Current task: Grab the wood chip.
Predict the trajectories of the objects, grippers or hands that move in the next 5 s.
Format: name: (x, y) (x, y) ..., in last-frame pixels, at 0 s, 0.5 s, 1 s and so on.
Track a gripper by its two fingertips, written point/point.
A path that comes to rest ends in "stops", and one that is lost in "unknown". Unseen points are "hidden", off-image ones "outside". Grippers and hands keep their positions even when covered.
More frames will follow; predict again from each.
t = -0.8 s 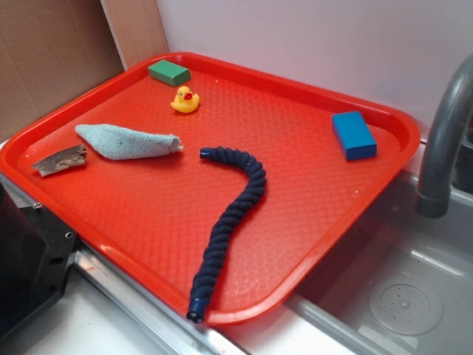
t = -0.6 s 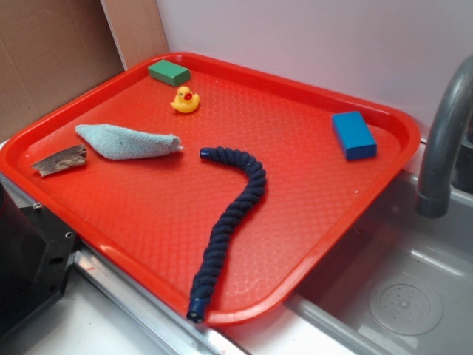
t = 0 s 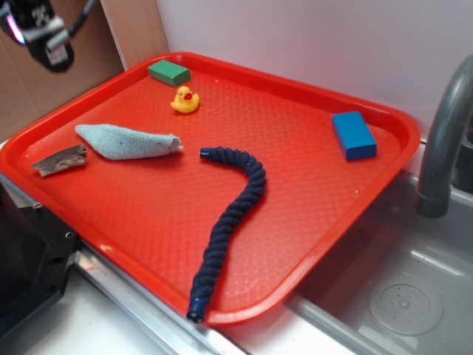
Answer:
robot's right gripper: (30, 40)/(60, 60) (11, 92)/(31, 113) (43, 136)/(56, 159) (57, 162)/(68, 186) (62, 145)/(68, 156) (82, 55)/(92, 62) (62, 96)/(85, 110) (51, 151)/(74, 171) (54, 166)/(74, 190) (87, 154)/(106, 178) (82, 153)/(101, 177)

